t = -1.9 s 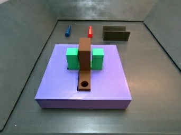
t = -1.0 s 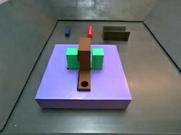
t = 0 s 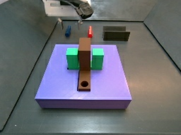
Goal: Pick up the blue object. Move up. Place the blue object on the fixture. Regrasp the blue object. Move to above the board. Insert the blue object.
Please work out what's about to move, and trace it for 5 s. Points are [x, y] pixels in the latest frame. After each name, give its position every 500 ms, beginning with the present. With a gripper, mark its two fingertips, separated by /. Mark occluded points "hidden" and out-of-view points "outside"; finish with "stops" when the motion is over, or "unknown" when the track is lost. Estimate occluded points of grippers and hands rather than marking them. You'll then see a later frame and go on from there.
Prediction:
blue peg: [68, 31] [68, 31] [68, 31] [68, 31] [67, 31] [66, 31] [65, 29] [64, 25] [65, 22] [71, 22] [80, 20]
gripper: [79, 29]/[63, 29] [77, 32]/[61, 32] [74, 34]/[58, 34] [73, 35]/[57, 35] [69, 35]/[62, 35] [69, 34]/[62, 34] [69, 35]/[62, 35] [68, 30]/[61, 31] [67, 26]/[60, 26] [75, 25]/[68, 26] [84, 24]/[76, 25]

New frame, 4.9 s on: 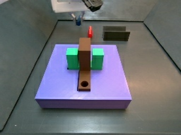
blue peg: [79, 21] [86, 17] [94, 16] [102, 14] [110, 15] [116, 17] [117, 22] [118, 25] [119, 26] stops
gripper: [82, 24]/[75, 25] [90, 21]/[82, 21] [97, 17]/[89, 17] [106, 15]/[98, 16] [115, 14]/[106, 15] [122, 14]/[113, 16] [122, 20]/[113, 22] [123, 24]/[115, 25] [125, 25]/[116, 27] [124, 25]/[116, 27] [124, 26]/[116, 28]

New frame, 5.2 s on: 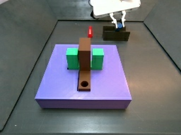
gripper: [124, 27]/[116, 29] [124, 27]/[116, 29] [133, 22]/[114, 26] [139, 17]/[120, 22] [137, 17]/[118, 20] [133, 17]/[114, 17] [132, 16]/[113, 17] [131, 17]/[112, 19] [130, 20]/[112, 22] [130, 25]/[112, 28] [129, 27]/[111, 29]

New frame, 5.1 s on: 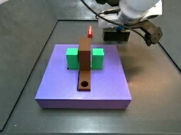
blue peg: [120, 28] [120, 28] [120, 28] [120, 28] [120, 28] [119, 28] [117, 28] [116, 27] [116, 27] [117, 18] [118, 0]
gripper: [129, 27]/[111, 29] [128, 29]/[110, 31] [127, 29]/[109, 31] [127, 28]/[109, 30] [127, 28]/[109, 30] [127, 29]/[109, 30] [121, 28]/[113, 29] [119, 28]/[111, 29] [119, 29]/[111, 30] [122, 16]/[113, 17] outside

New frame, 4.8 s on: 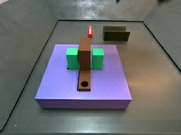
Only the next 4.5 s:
blue peg: [118, 0] hidden hidden hidden hidden [89, 1] [89, 23] [92, 59] [85, 65] [85, 69]
gripper: outside outside outside outside outside outside [101, 17]/[78, 16] [101, 56]/[82, 56] [94, 62]/[75, 62] [94, 67]/[76, 66]

